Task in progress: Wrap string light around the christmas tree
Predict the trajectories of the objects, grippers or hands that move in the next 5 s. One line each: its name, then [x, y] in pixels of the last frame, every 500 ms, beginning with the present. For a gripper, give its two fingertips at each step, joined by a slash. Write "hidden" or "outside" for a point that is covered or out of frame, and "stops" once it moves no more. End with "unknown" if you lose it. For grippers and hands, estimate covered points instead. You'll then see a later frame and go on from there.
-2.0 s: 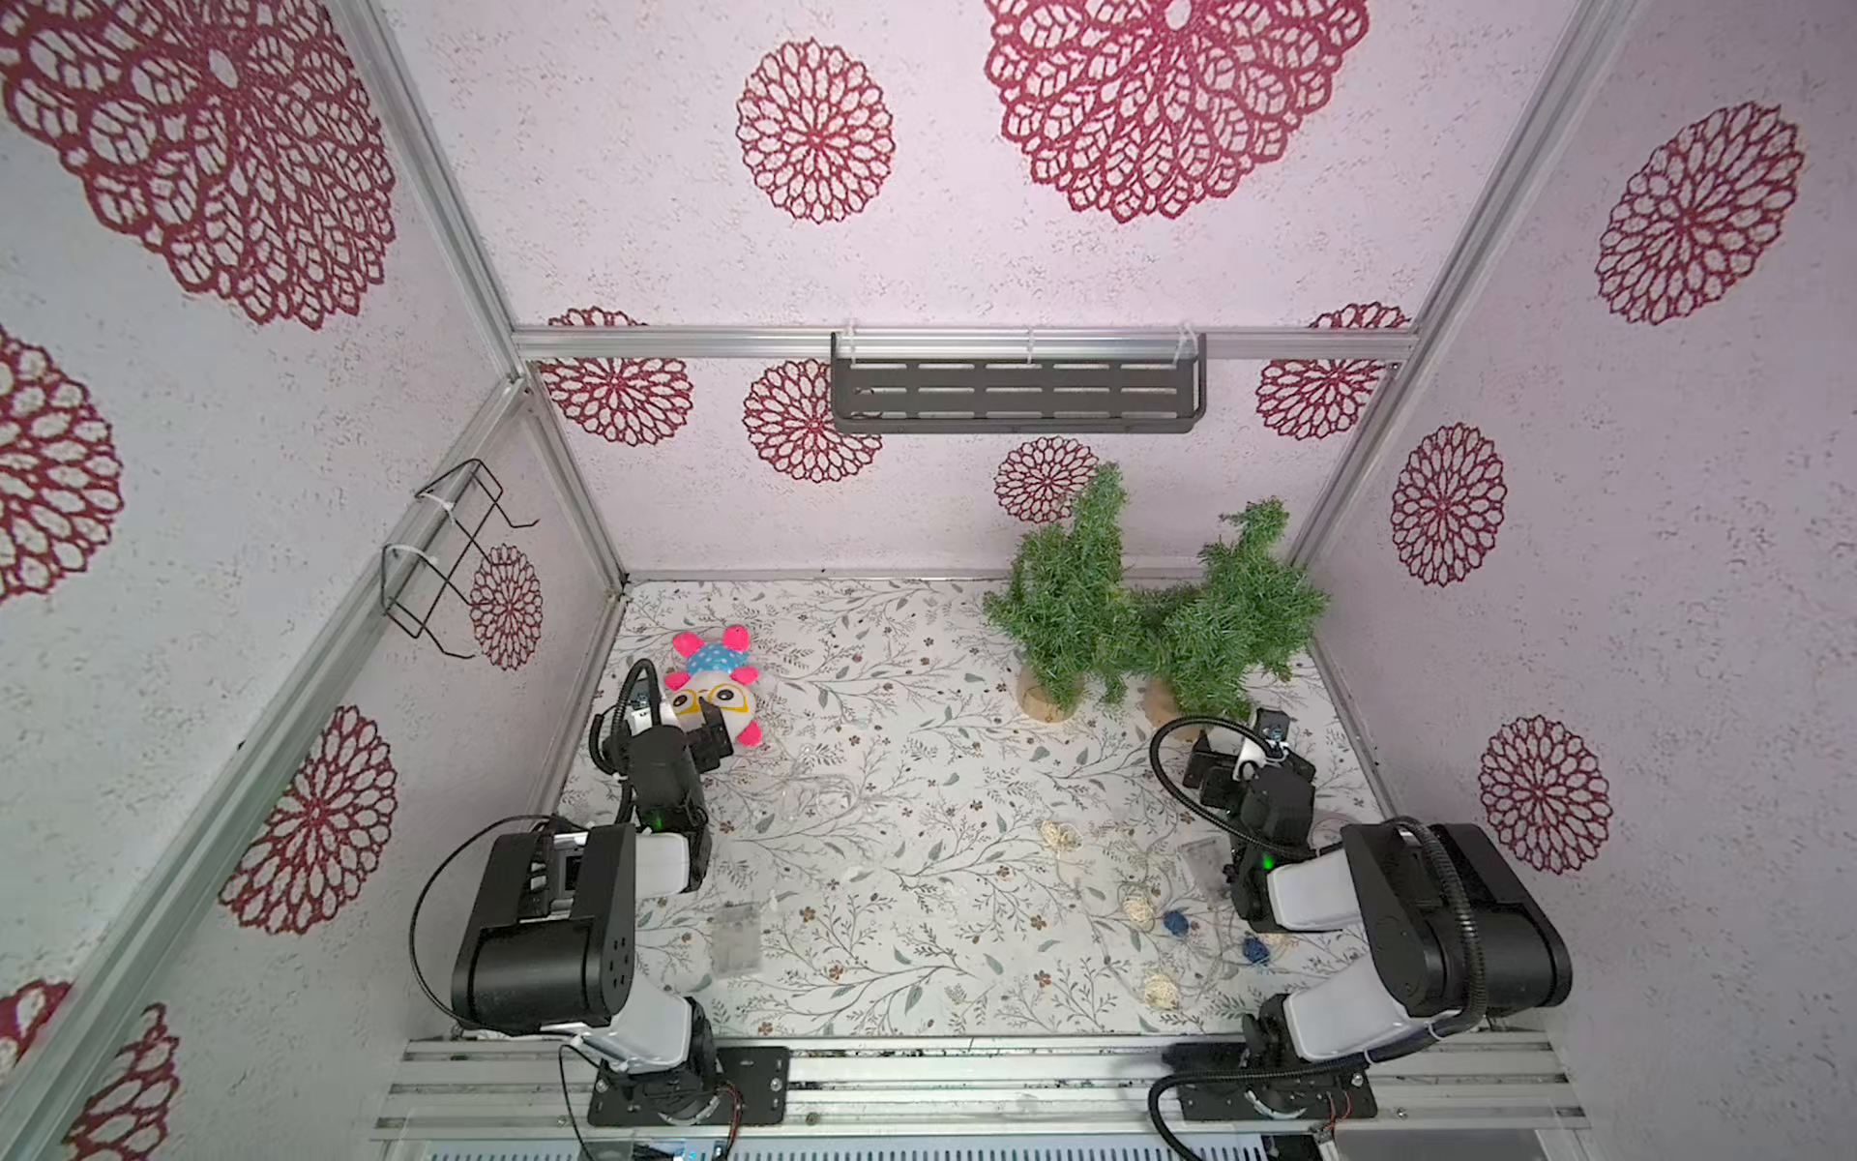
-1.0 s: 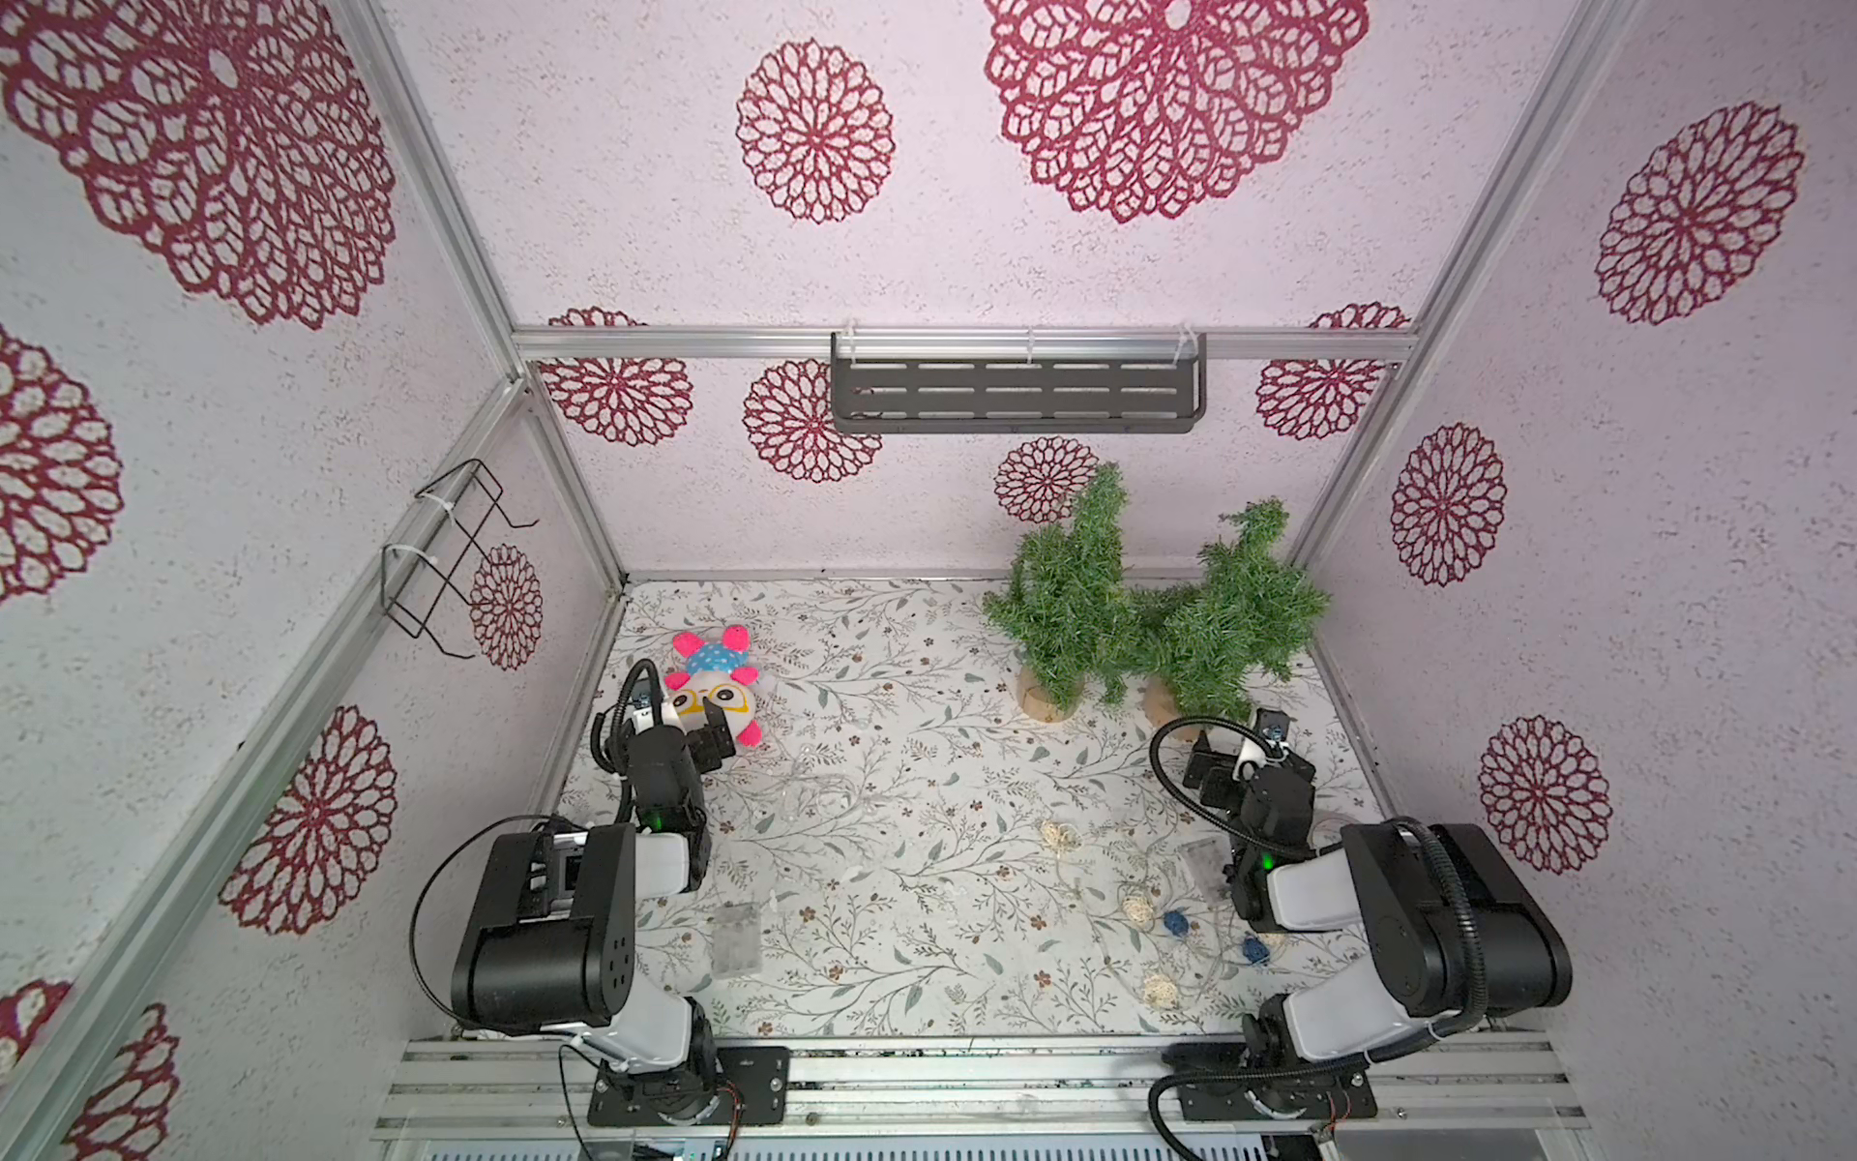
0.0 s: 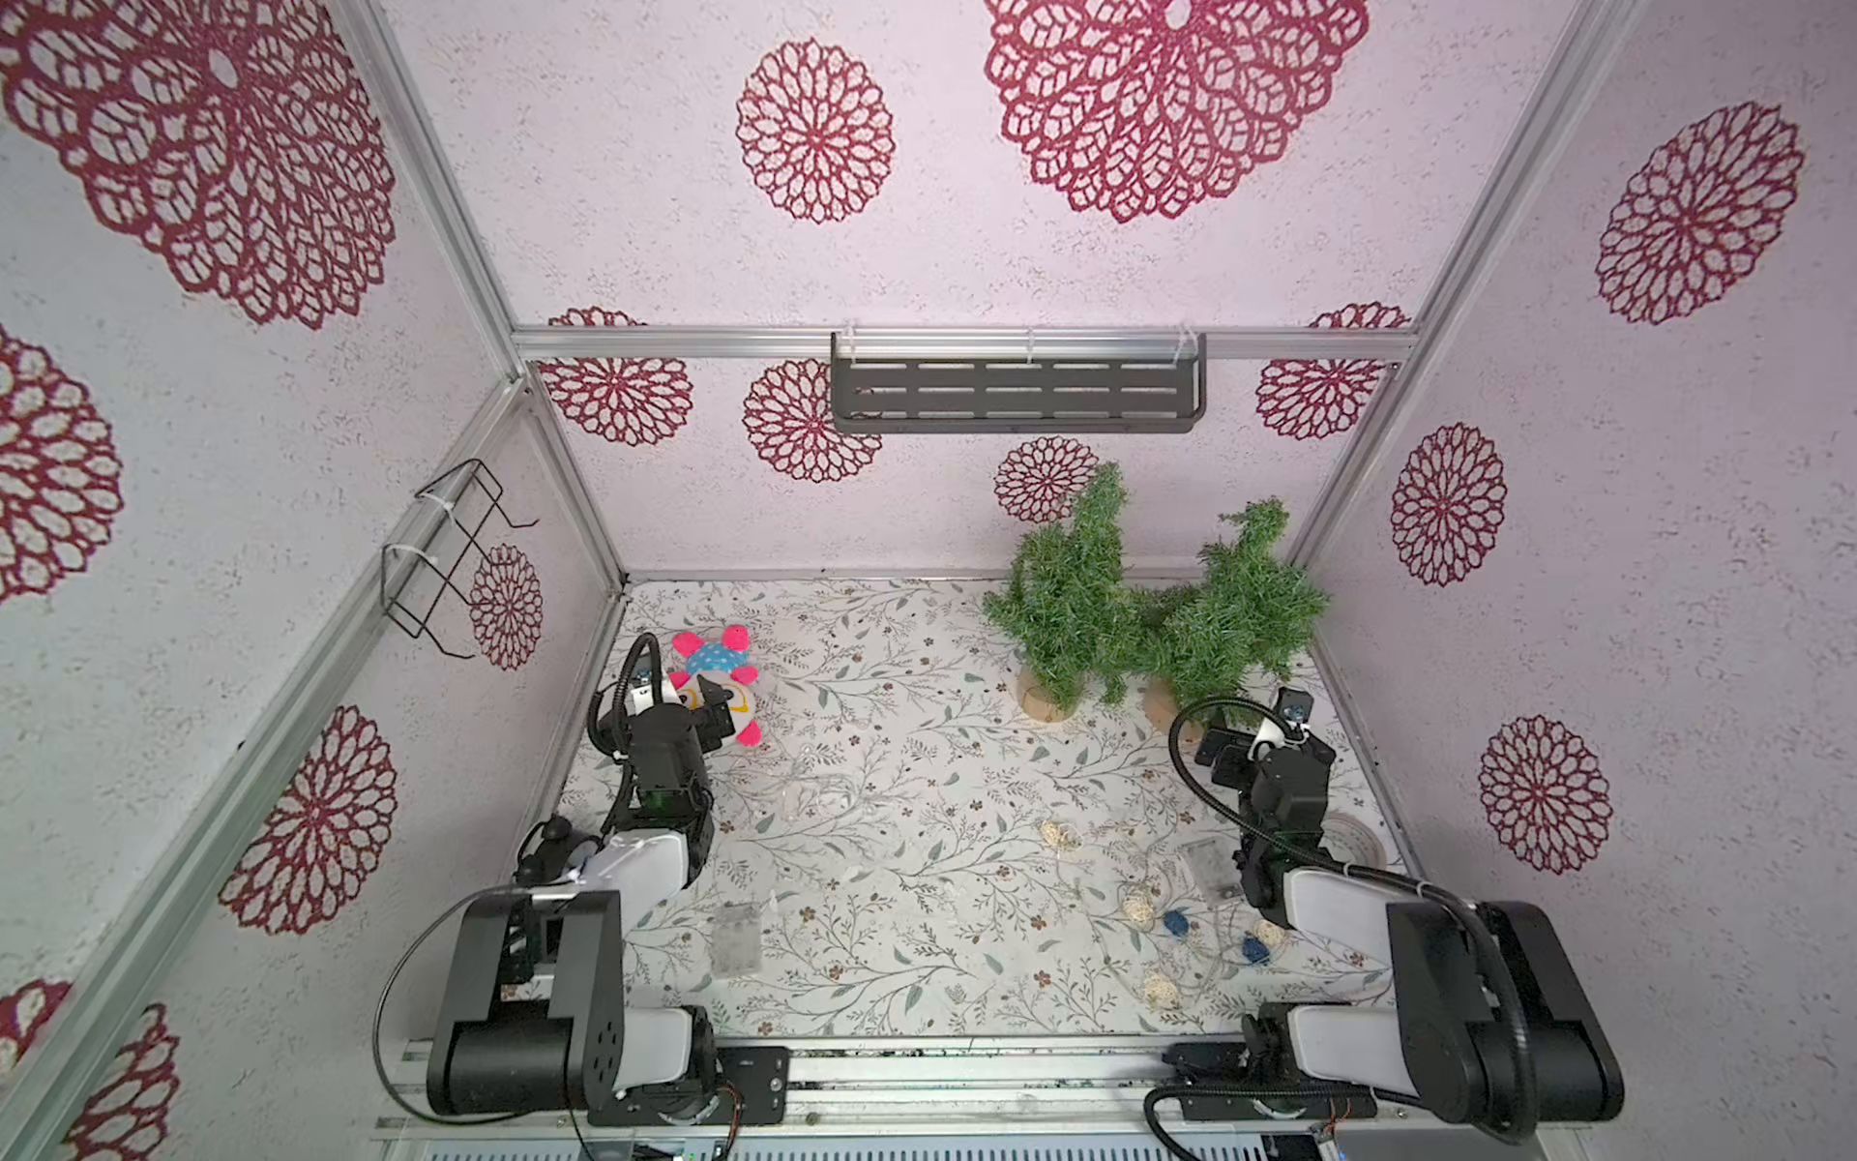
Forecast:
small green christmas tree: [1068, 601] [1068, 601] [1068, 601] [1068, 601] [1063, 601] [1036, 604] [955, 633] stops
robot's left gripper: [624, 706]/[699, 683] [617, 713]/[694, 678] [700, 689]/[776, 664] [847, 688]/[922, 690] [866, 683]/[940, 690] [846, 691]/[921, 697] [796, 714]/[873, 714] [801, 726]/[878, 726] [818, 737]/[893, 741] [869, 770]/[944, 789] [915, 780]/[987, 807]
robot's right gripper: [1220, 713]/[1297, 731] [1213, 707]/[1275, 736] [1169, 719]/[1221, 742] [1093, 591]/[1156, 599] [1041, 534]/[1097, 527] [1039, 529]/[1048, 527] [952, 568]/[961, 564] [932, 598]/[975, 579] [985, 668]/[1042, 641] [1093, 776]/[1134, 783] [1118, 816]/[1164, 831]

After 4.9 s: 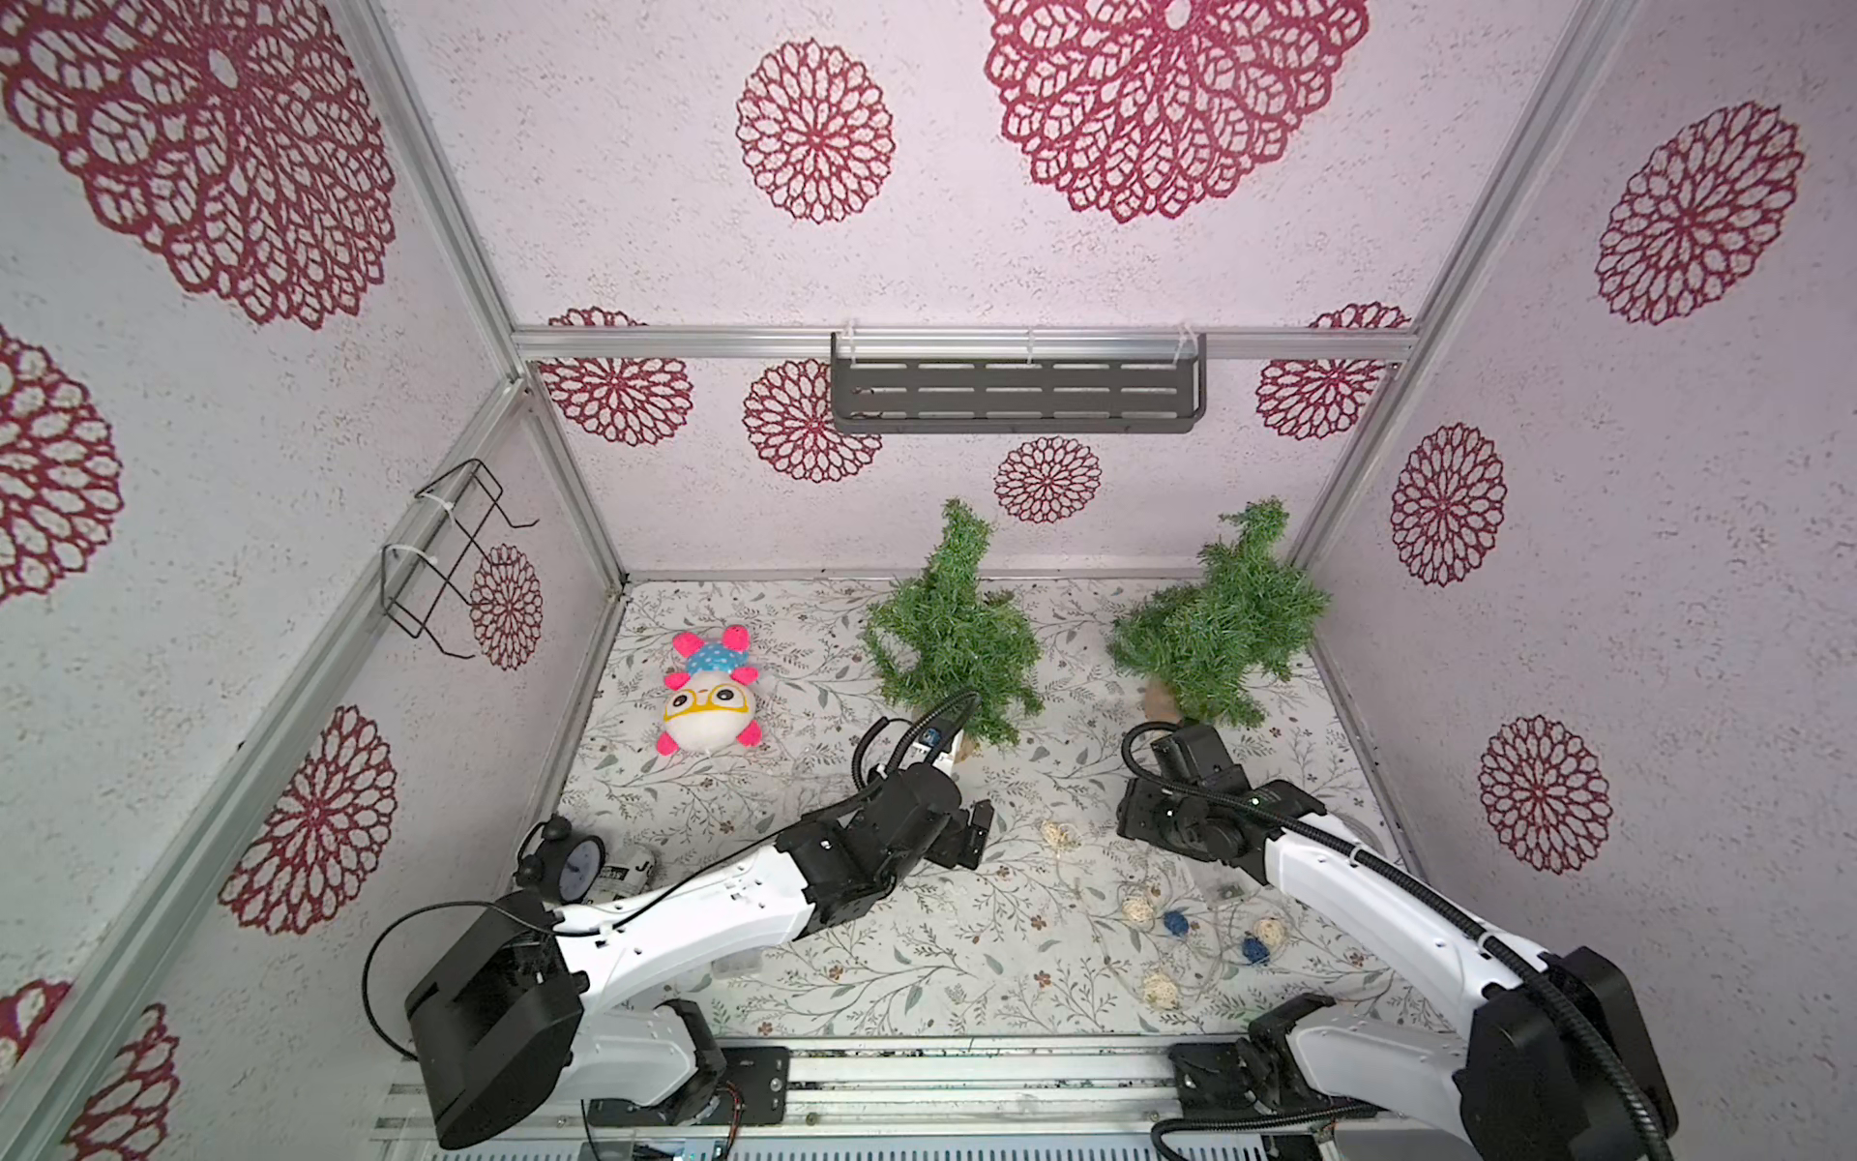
string light with blue and cream balls: [1172, 908] [1172, 908] [1170, 885] [1169, 870] [1176, 863] [1177, 859] [1174, 862] [1171, 875] [1168, 883] [1148, 885] [1105, 878]
robot's left gripper: [914, 780]/[987, 807] [917, 780]/[989, 809] [928, 773]/[1000, 806] [978, 789]/[1031, 821] [1034, 805]/[1082, 836] [1083, 812]/[1124, 846] [1037, 782]/[1079, 812] [1001, 751]/[1054, 785] [1008, 763]/[1023, 773] [946, 788]/[948, 789] [857, 777]/[859, 778]
robot's right gripper: [1120, 813]/[1166, 828] [1113, 814]/[1132, 820] [1115, 746]/[1117, 746] [1111, 699]/[1113, 700] [1113, 662]/[1115, 663] [1117, 636]/[1119, 636] [1105, 662]/[1107, 663] [1067, 727]/[1069, 728] [1032, 747]/[1034, 747] [1033, 770]/[1060, 780] [1101, 827]/[1149, 842]

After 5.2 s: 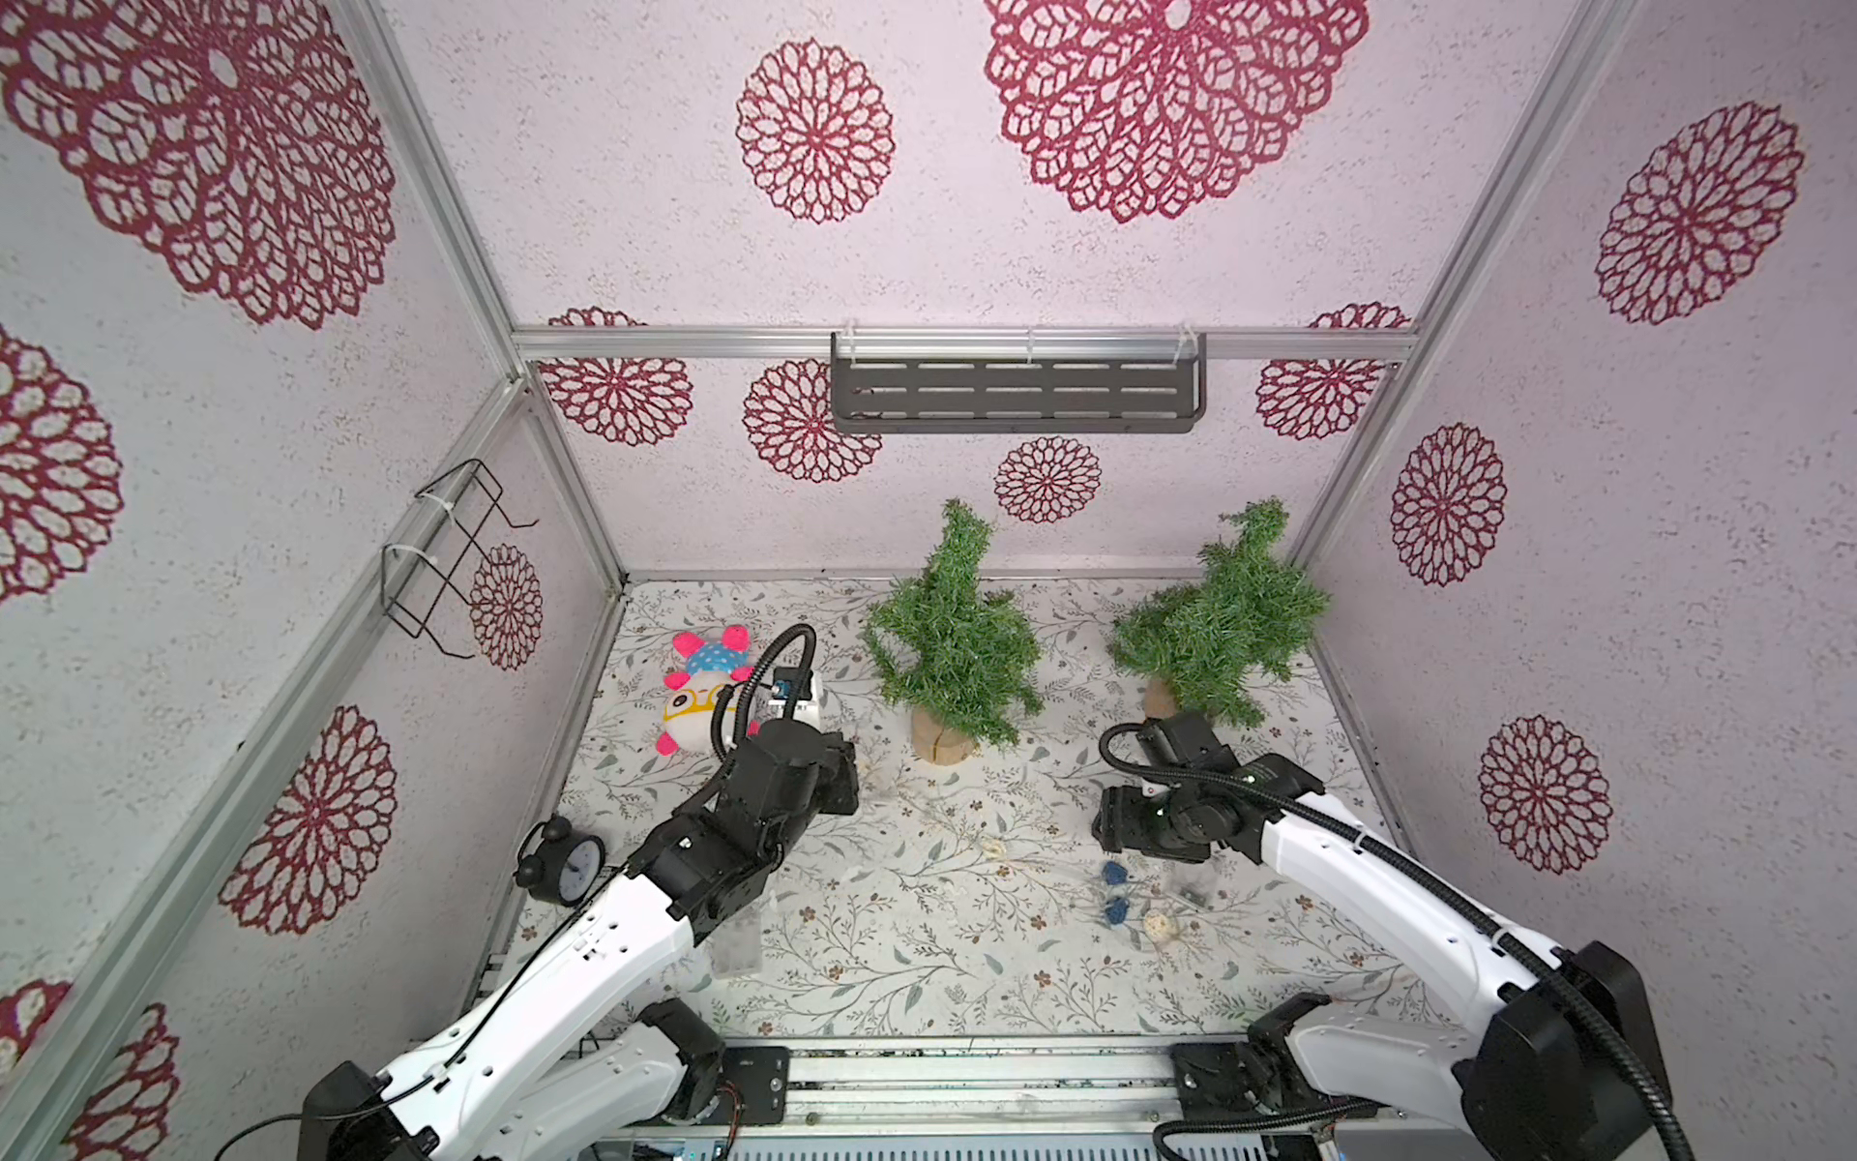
string light with blue and cream balls: [1088, 874] [1062, 862] [1040, 839] [1018, 816] [1011, 807] [1006, 802] [992, 798] [983, 805] [983, 809] [1020, 825] [1041, 828]
robot's left gripper: [838, 740]/[840, 740] [850, 717]/[852, 717] [871, 694]/[873, 694] [854, 615]/[856, 615] [856, 607]/[859, 608] [828, 598]/[830, 598] [805, 590]/[807, 590] [828, 604]/[831, 604] [839, 610]/[842, 610] [992, 682]/[994, 683] [1079, 661]/[1081, 663]
robot's right gripper: [1094, 833]/[1146, 841] [1074, 865]/[1126, 860] [1114, 861]/[1163, 871] [1140, 853]/[1187, 872] [1074, 831]/[1123, 829] [1088, 867]/[1123, 866] [1136, 869]/[1190, 873] [1074, 832]/[1126, 832] [1062, 852]/[1090, 852] [1143, 812]/[1162, 817] [1043, 817]/[1090, 806]

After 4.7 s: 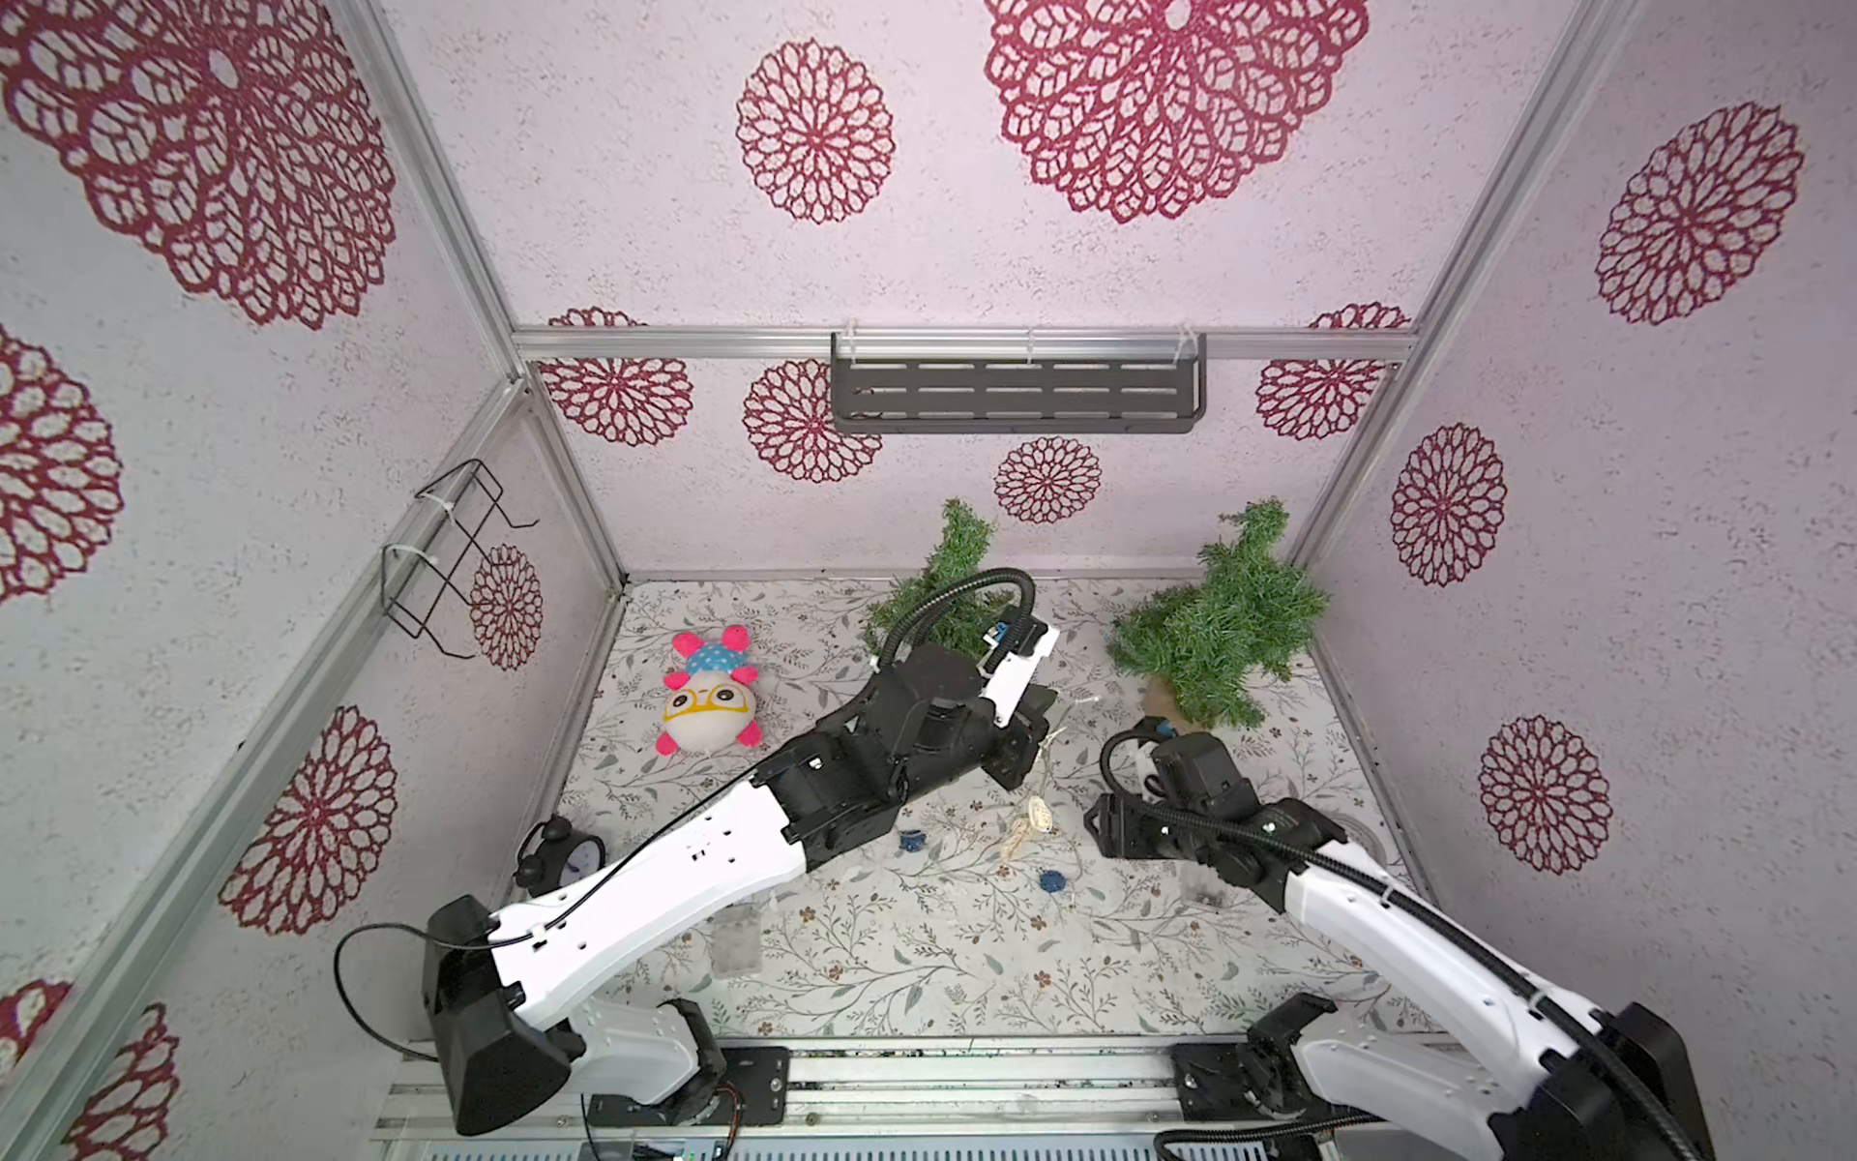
string light with blue and cream balls: [1039, 833] [1042, 824] [1065, 817] [1111, 827] [1139, 839] stops
clear wire string light with battery box: [731, 906] [731, 906] [731, 906] [731, 906] [731, 906] [731, 906] [731, 906] [750, 892] [763, 882] [783, 879] [820, 869]
robot's left gripper: [1047, 693]/[1049, 694] [1092, 659]/[1094, 660] [1099, 659]/[1101, 660] [1091, 672]/[1134, 700] [980, 740]/[1028, 762] [854, 801]/[908, 801] [744, 868]/[807, 841] [798, 804]/[861, 776] [830, 804]/[873, 787] [861, 803]/[864, 802] [931, 789]/[933, 790]
robot's right gripper: [1085, 823]/[1132, 824] [1025, 781]/[1071, 773] [1071, 761]/[1081, 761] [1213, 806]/[1216, 807] [1197, 803]/[1256, 825] [1118, 794]/[1179, 801] [1047, 807]/[1100, 805] [1052, 822]/[1104, 818] stops

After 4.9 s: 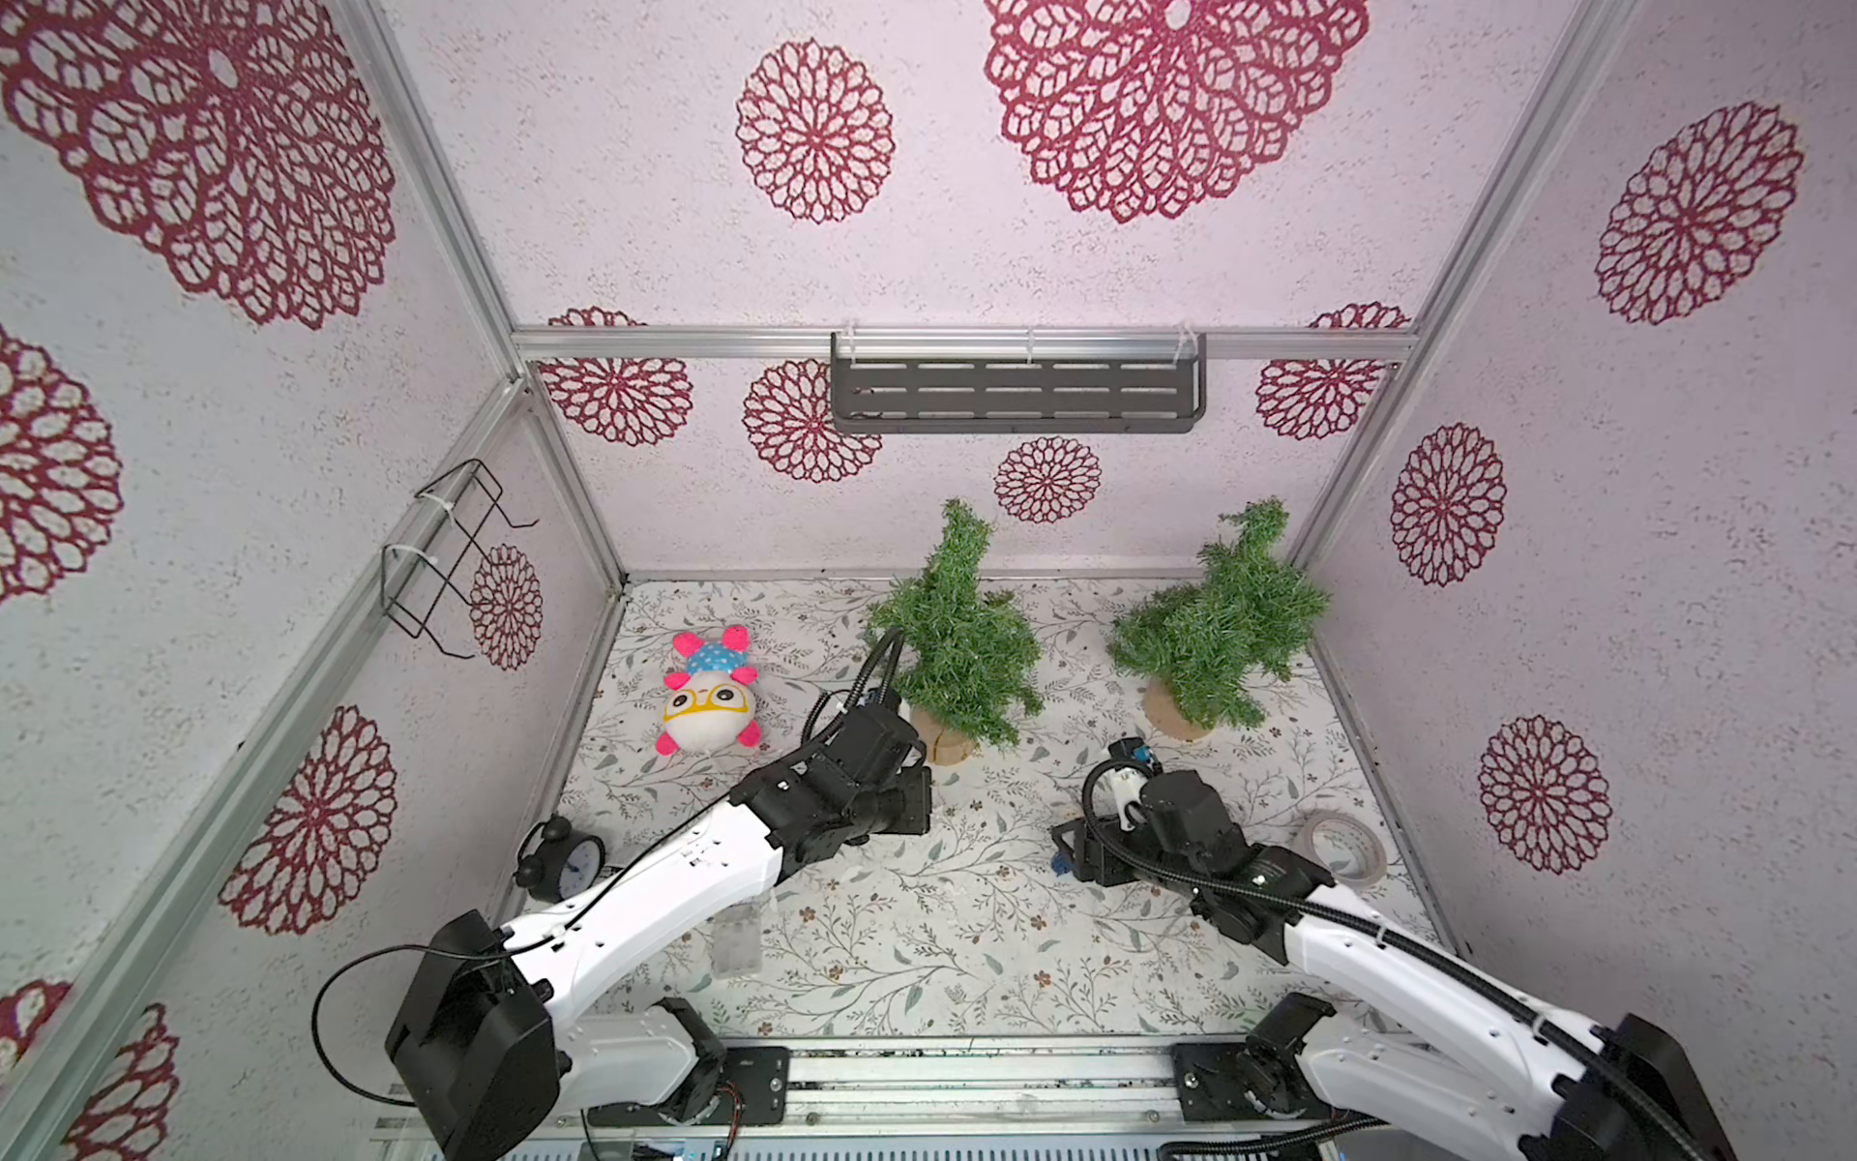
clear wire string light with battery box: [809, 874] [863, 851] [897, 838] [905, 836] [921, 830] [946, 821] [969, 774] [981, 750] [1019, 720] [1055, 694] [1062, 686]
robot's left gripper: [920, 796]/[922, 796] [981, 757]/[983, 757] [1040, 725]/[1042, 726] [1053, 714]/[1056, 715] [1028, 701]/[1031, 702] [1019, 762]/[1058, 788] [882, 802]/[932, 817] [872, 841]/[922, 860] [886, 836]/[933, 865] [918, 834]/[956, 868] [944, 873]/[950, 879]
robot's right gripper: [1053, 837]/[1099, 829] [1017, 843]/[1057, 818] [976, 790]/[1023, 762] [955, 743]/[999, 717] [1006, 734]/[1013, 731] [1120, 696]/[1122, 696] [1142, 626]/[1144, 625] [1130, 581]/[1132, 581] [1198, 507]/[1201, 507] [1247, 457]/[1249, 457] [1256, 438]/[1259, 438]

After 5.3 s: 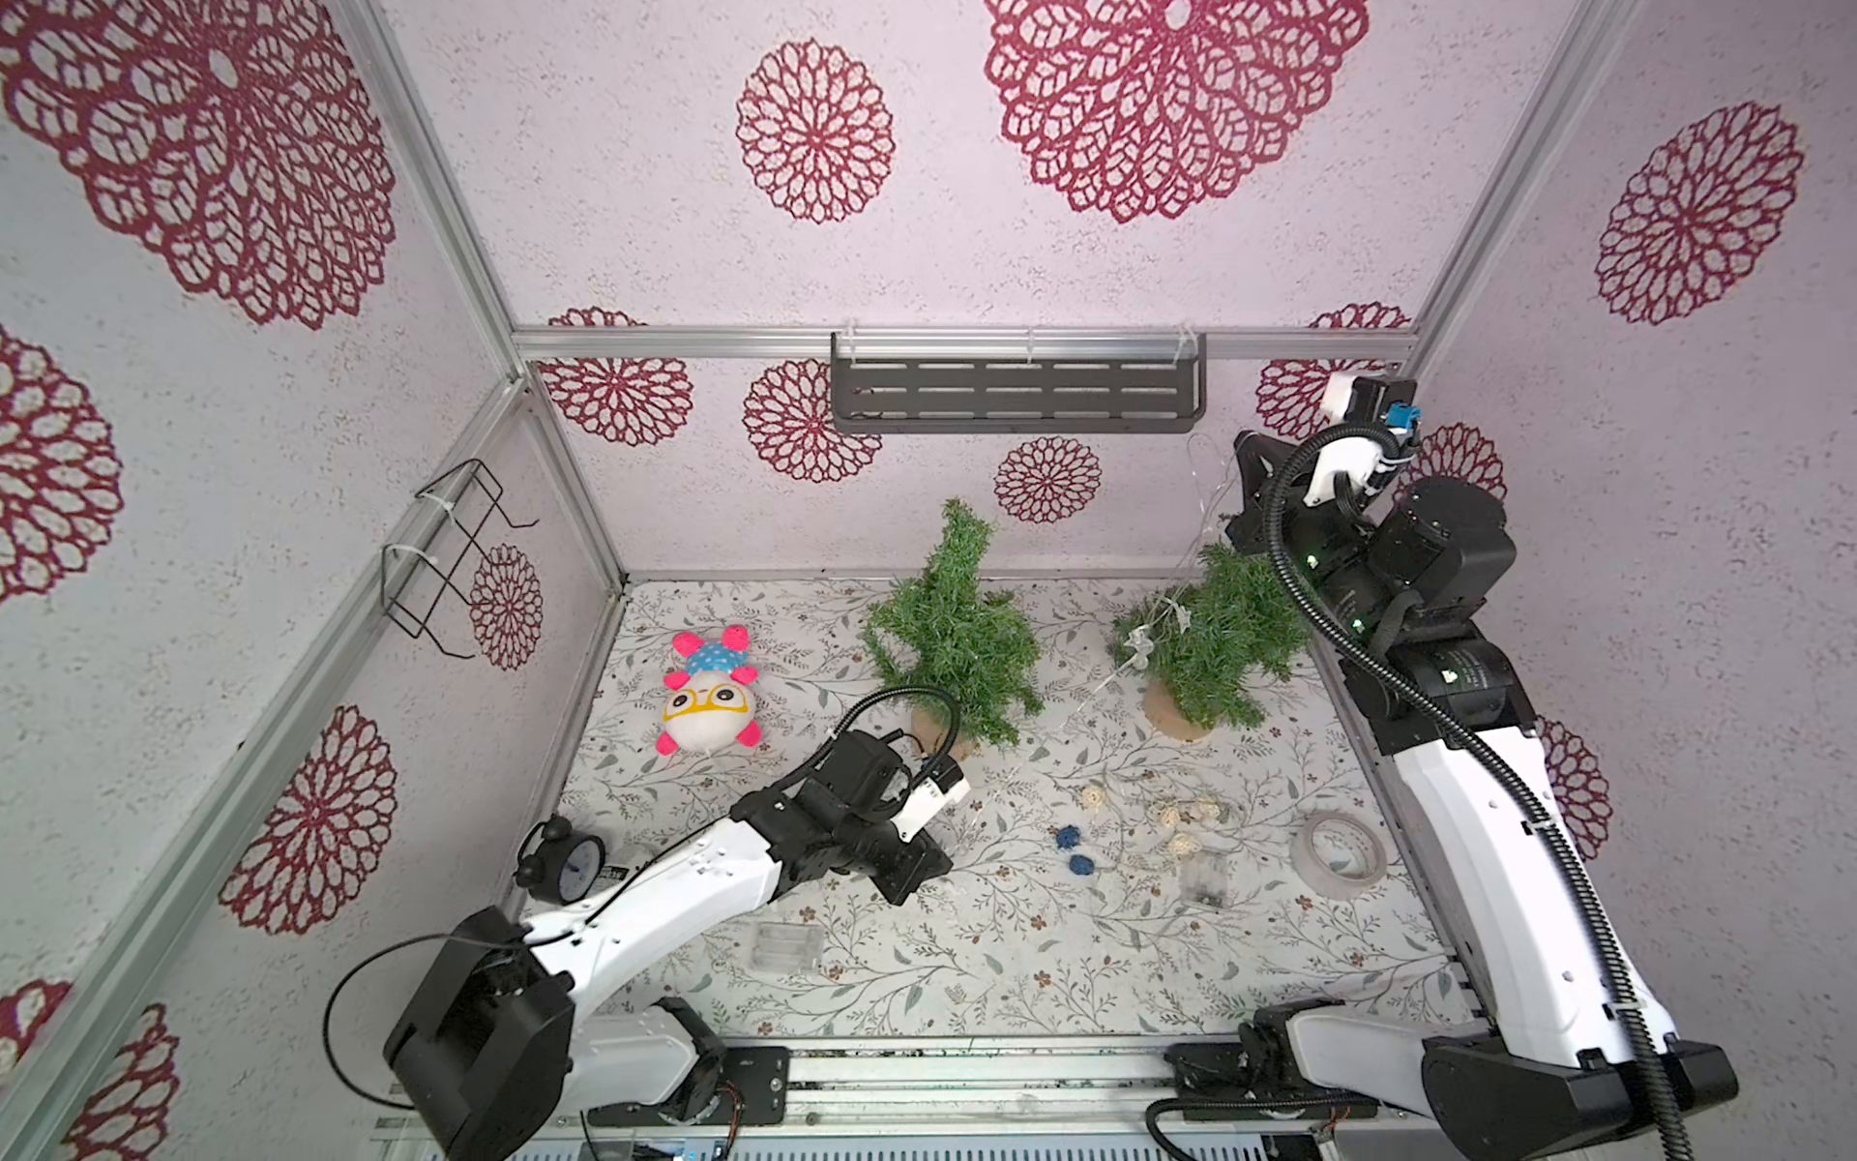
clear wire string light with battery box: [1062, 688] [1070, 630] [1070, 580] [1065, 537] [1059, 493] [1046, 526] [1052, 580] [1056, 611] [1039, 662] [1010, 746] [1001, 789]
robot's left gripper: [948, 870]/[949, 871] [909, 819]/[910, 820] [870, 682]/[872, 684] [831, 533]/[833, 534] [803, 469]/[805, 469] [814, 533]/[815, 533] [849, 612]/[851, 612] [874, 641]/[875, 641] [886, 652]/[888, 652] [877, 667]/[896, 667] [858, 721]/[901, 732]
robot's right gripper: [1242, 438]/[1245, 438] [1209, 387]/[1212, 386] [1208, 273]/[1211, 273] [1218, 246]/[1220, 246] [1198, 289]/[1200, 289] [1177, 350]/[1179, 350] [1189, 405]/[1191, 404] [1210, 429]/[1212, 428] [1158, 509]/[1160, 508] [1101, 671]/[1102, 671] [1077, 688]/[1078, 688]

